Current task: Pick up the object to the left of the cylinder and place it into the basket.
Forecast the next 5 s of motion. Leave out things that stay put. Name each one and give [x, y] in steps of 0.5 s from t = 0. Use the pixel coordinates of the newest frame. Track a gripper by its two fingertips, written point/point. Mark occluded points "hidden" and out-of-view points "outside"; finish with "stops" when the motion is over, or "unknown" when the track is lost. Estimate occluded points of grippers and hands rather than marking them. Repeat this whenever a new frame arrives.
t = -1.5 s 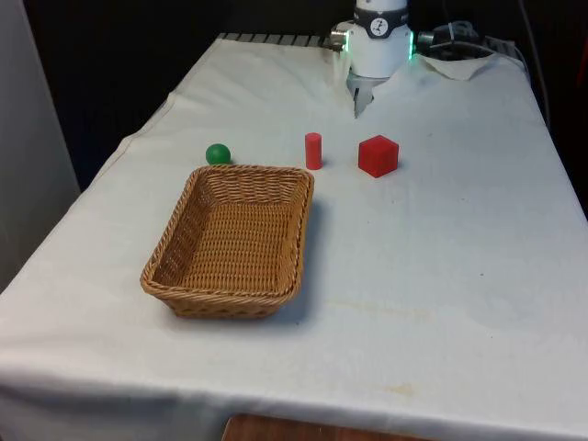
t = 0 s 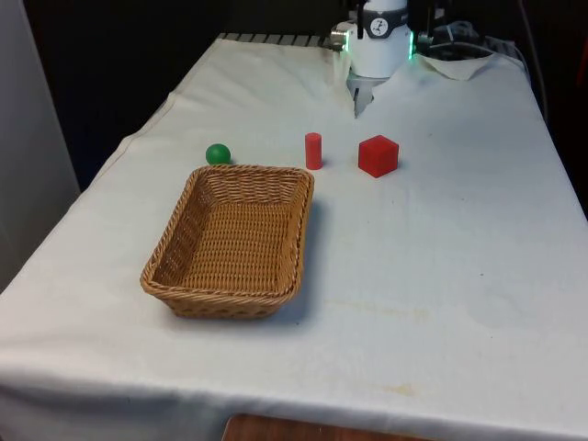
red cube: [379, 155] [379, 155] [379, 155] [379, 155] [379, 155] [379, 155] [379, 155] [379, 155] [376, 155] [373, 154] [368, 148]
black two-finger gripper: [360, 38]/[430, 36] [365, 53]/[431, 51] [367, 71]/[430, 69] [367, 88]/[427, 88] [364, 105]/[421, 108] [358, 118]/[413, 126] [353, 130]/[406, 141] [348, 141]/[398, 155] [348, 149]/[390, 163] [350, 155]/[382, 167] [345, 150]/[376, 162]

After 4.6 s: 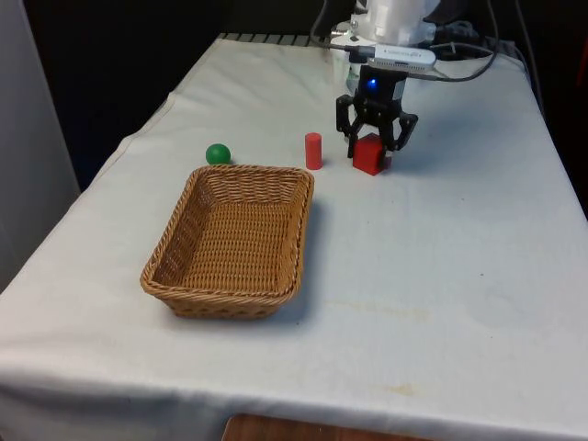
red cube: [372, 153] [367, 147] [361, 140] [353, 135] [334, 139] [315, 143] [293, 154] [266, 176] [241, 202] [227, 218] [220, 223]
black two-finger gripper: [351, 156]/[380, 167] [344, 149]/[375, 161] [337, 142]/[371, 154] [328, 137]/[362, 150] [308, 139]/[342, 154] [289, 142]/[321, 158] [266, 152]/[298, 170] [239, 174]/[270, 194] [214, 197]/[245, 218] [202, 205]/[239, 231] [198, 193]/[244, 225]

